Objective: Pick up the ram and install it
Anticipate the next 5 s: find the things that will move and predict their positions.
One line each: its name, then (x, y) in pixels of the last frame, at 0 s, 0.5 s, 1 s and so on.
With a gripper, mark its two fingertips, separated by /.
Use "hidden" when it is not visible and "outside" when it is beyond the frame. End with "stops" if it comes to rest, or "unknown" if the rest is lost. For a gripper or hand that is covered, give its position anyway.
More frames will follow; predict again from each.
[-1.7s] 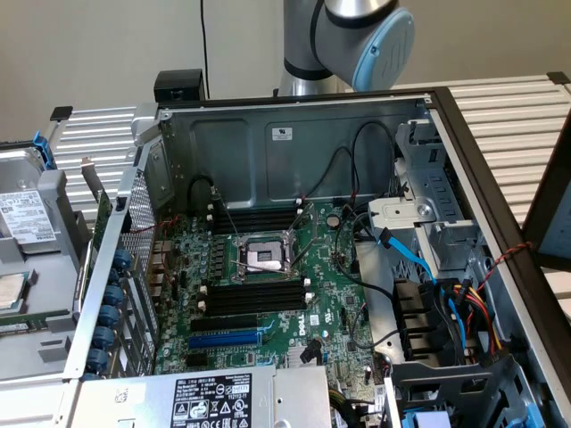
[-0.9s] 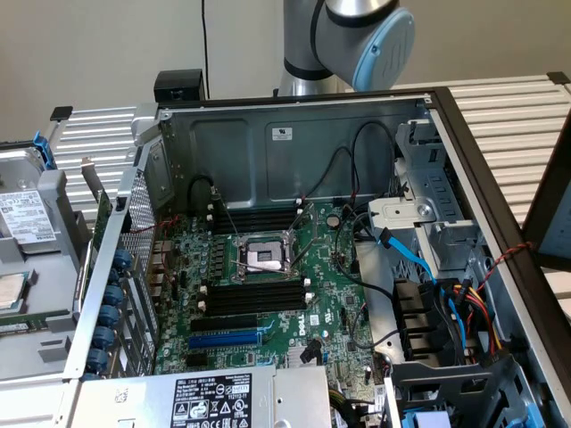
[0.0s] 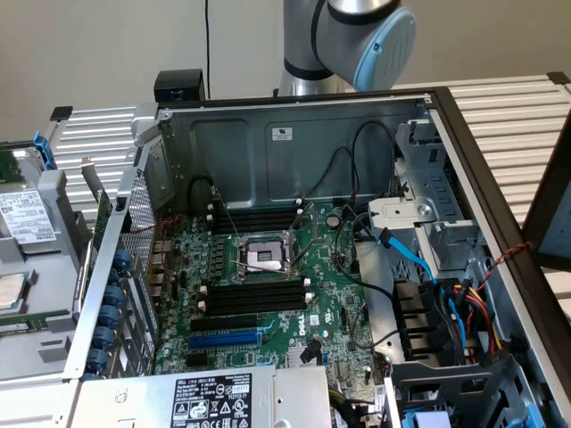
green RAM stick: (7, 167) (13, 165) (18, 163) (24, 160) (29, 159) (34, 156) (39, 153) (47, 151) (56, 150) (68, 149) (84, 147)
black robot gripper: outside outside outside outside (4, 157)/(6, 152) (11, 155)/(14, 151) (23, 152)/(26, 148) (37, 150)/(39, 145) (51, 148)/(54, 143) (67, 146)/(70, 142) (82, 144)/(85, 140)

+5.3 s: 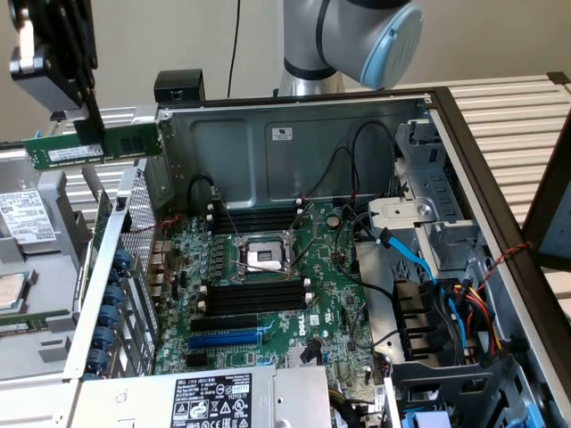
green RAM stick: (93, 146) (111, 144) (127, 142) (140, 140) (148, 138) (156, 136) (163, 134) (170, 133) (179, 132) (188, 131) (198, 130)
black robot gripper: (91, 144)/(94, 139) (109, 141)/(112, 136) (126, 139)/(128, 134) (139, 136)/(141, 132) (148, 135)/(150, 130) (156, 133)/(158, 129) (163, 131)/(165, 127) (170, 130)/(172, 125) (179, 129)/(180, 124) (188, 128)/(190, 123) (197, 127)/(199, 122)

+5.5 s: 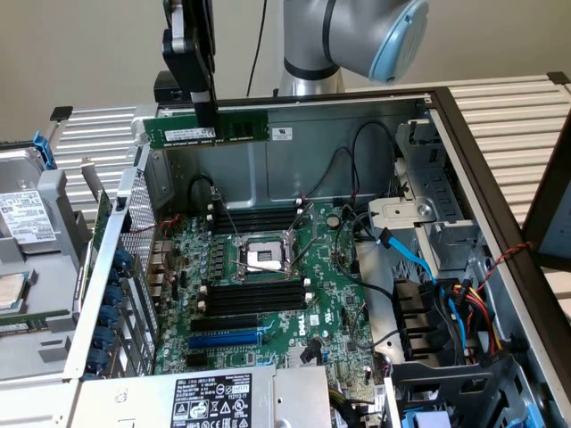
green RAM stick: (207, 129) (218, 133) (227, 136) (231, 136) (235, 136) (239, 136) (243, 137) (243, 140) (243, 143) (244, 145) (245, 155)
black robot gripper: (206, 126)/(208, 121) (217, 130)/(219, 125) (227, 133)/(229, 128) (231, 133)/(233, 129) (235, 133)/(236, 129) (239, 134)/(240, 129) (242, 134)/(243, 130) (242, 137)/(243, 133) (242, 140)/(243, 135) (243, 143)/(244, 138) (244, 152)/(245, 148)

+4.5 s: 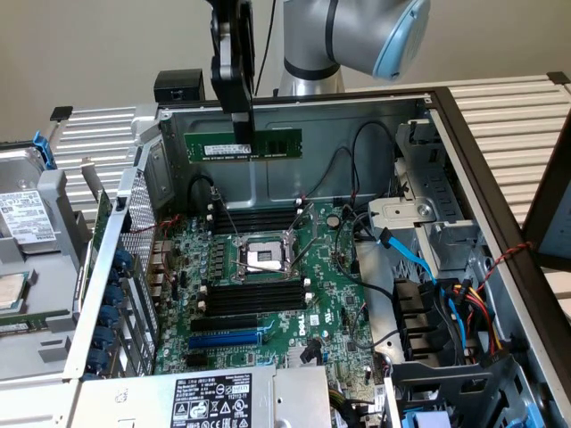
green RAM stick: (244, 145) (245, 155) (246, 164) (247, 172) (249, 180) (250, 189) (251, 199) (250, 211) (250, 222) (250, 228) (249, 234)
black robot gripper: (243, 143)/(244, 138) (244, 152)/(245, 148) (245, 161)/(246, 157) (247, 169)/(248, 165) (248, 178)/(249, 173) (250, 186)/(251, 181) (251, 196)/(251, 192) (250, 210)/(251, 205) (250, 221)/(251, 217) (249, 228)/(250, 223) (249, 234)/(250, 229)

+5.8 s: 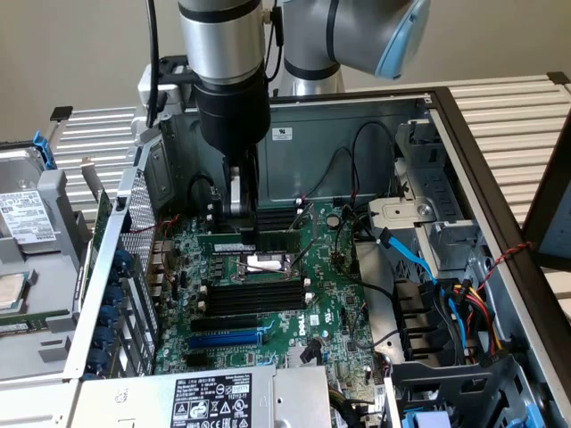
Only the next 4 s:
green RAM stick: (249, 243) (249, 248) (250, 253) (250, 257) (251, 262) (251, 265) (252, 266) (252, 268) (255, 273)
black robot gripper: (248, 243)/(249, 239) (248, 248)/(249, 244) (249, 253)/(250, 248) (249, 257)/(250, 253) (250, 262)/(251, 258) (250, 265)/(251, 260) (251, 266)/(252, 261) (252, 267)/(252, 263) (254, 272)/(255, 268)

